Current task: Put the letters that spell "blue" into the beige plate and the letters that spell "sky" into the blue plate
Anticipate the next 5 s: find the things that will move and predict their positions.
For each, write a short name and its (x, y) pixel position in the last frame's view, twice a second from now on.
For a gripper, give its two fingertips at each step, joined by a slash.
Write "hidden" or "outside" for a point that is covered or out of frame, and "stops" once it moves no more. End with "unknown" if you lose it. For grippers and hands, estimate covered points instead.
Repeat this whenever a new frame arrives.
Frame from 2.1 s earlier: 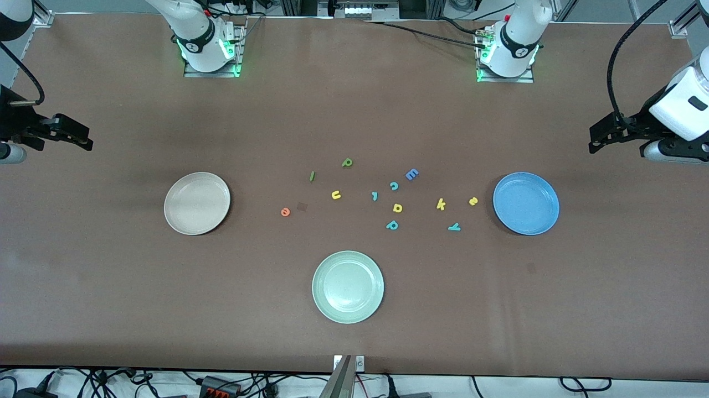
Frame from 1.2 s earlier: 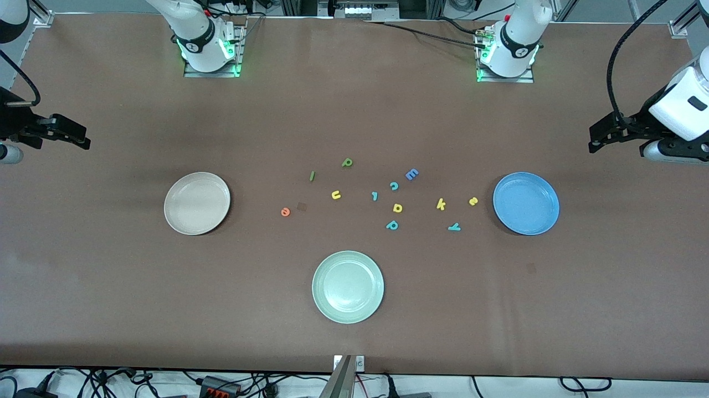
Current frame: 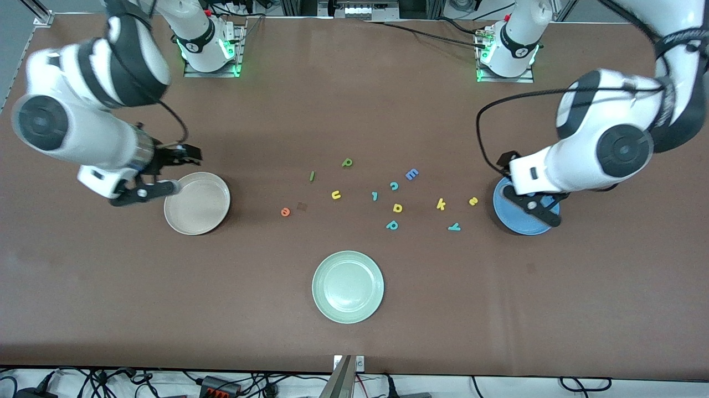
yellow letter k: (441, 203) (441, 203) hidden hidden hidden hidden hidden hidden hidden (513, 207) (513, 207)
robot's left gripper: (503, 170)/(535, 190) (467, 194)/(496, 210) (433, 193)/(459, 205) (432, 199)/(451, 208) (434, 202)/(445, 207) (448, 201)/(455, 204) (510, 201)/(518, 203) (508, 197)/(526, 201) (467, 188)/(496, 196) (461, 191)/(487, 205) (469, 194)/(488, 211)
robot's right gripper: (161, 171)/(197, 163) (213, 189)/(246, 181) (242, 202)/(273, 199) (270, 204)/(298, 209) (276, 206)/(295, 209) (279, 208)/(294, 211) (283, 210)/(291, 212) (266, 218)/(274, 220) (218, 203)/(226, 205) (195, 192)/(204, 194) (216, 191)/(243, 195)

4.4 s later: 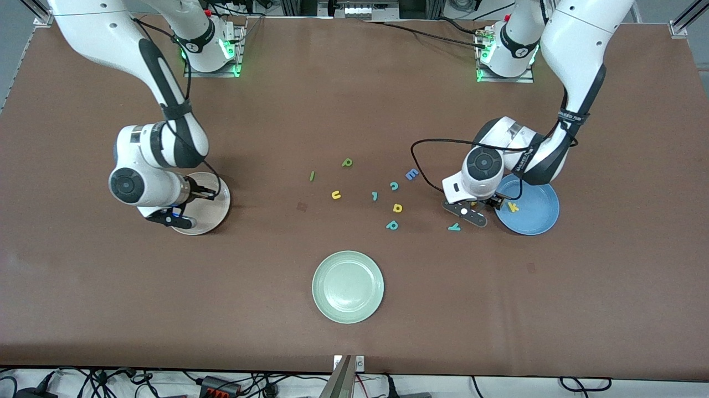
robot's left gripper: (462, 191)/(488, 204) (467, 194)/(488, 212) (467, 196)/(480, 208) (470, 199)/(475, 204) (490, 197)/(495, 202) (522, 190)/(529, 194) (527, 189)/(539, 195) (494, 190)/(520, 207) (456, 204)/(479, 223) (441, 215)/(464, 234) (446, 219)/(461, 232)
robot's right gripper: (200, 191)/(208, 193) (205, 192)/(230, 196) (275, 177)/(303, 181) (300, 174)/(317, 179) (304, 173)/(318, 176) (308, 174)/(313, 176) (299, 185)/(302, 186) (227, 198)/(230, 199) (212, 194)/(216, 195) (200, 196)/(221, 201) (256, 199)/(286, 200)

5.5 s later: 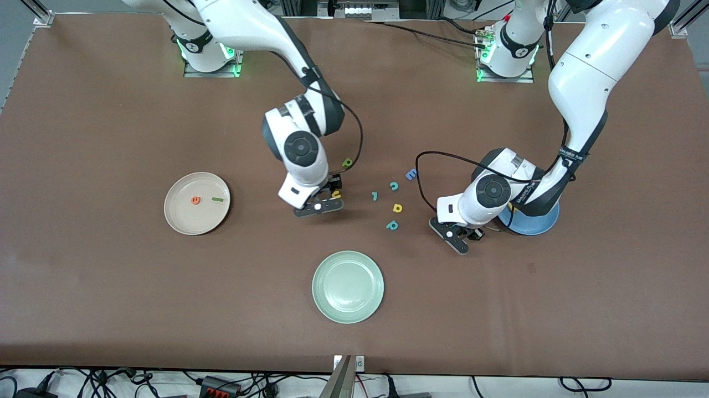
robot's left gripper: (449, 222)/(460, 232) (453, 226)/(459, 231) (481, 223)/(487, 229) (536, 208)/(544, 212) (529, 200)/(542, 206) (532, 200)/(563, 214) (572, 203)/(616, 209) (596, 193)/(643, 193) (608, 174)/(653, 169) (600, 153)/(646, 153) (600, 152)/(645, 152)
robot's right gripper: (303, 196)/(330, 191) (321, 202)/(342, 197) (326, 200)/(345, 195) (329, 199)/(343, 196) (331, 200)/(338, 198) (287, 211)/(296, 210) (211, 207)/(220, 207) (198, 196)/(206, 196) (190, 197)/(216, 197) (260, 192)/(289, 186) (306, 175)/(334, 175)

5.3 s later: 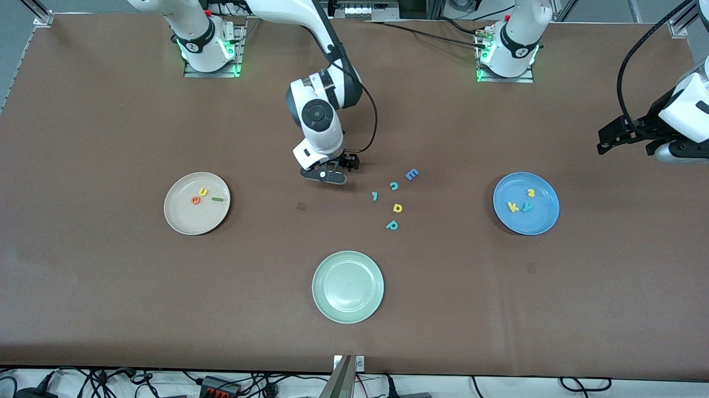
green letter b: hidden hidden (347, 163) hidden hidden hidden hidden hidden (207, 207) stops
robot's right gripper: (322, 164)/(349, 169) (332, 158)/(358, 166) (342, 161)/(356, 165) (345, 162)/(353, 164) (344, 164)/(352, 167) (290, 188)/(298, 191) (211, 200)/(220, 201) (200, 201)/(209, 202) (178, 207)/(206, 210) (165, 217)/(197, 219) (161, 218)/(194, 223)

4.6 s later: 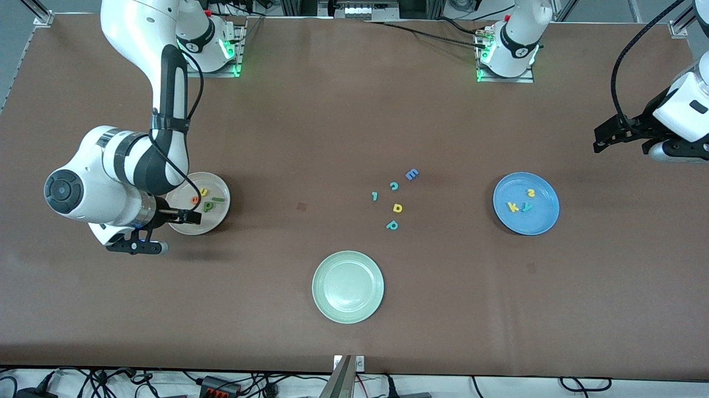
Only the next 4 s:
robot's right gripper: (166, 218)/(198, 220) (156, 217)/(190, 221) (77, 194)/(117, 201) (8, 173)/(51, 181) (8, 168)/(53, 174) (24, 148)/(68, 152) (32, 144)/(77, 146) stops

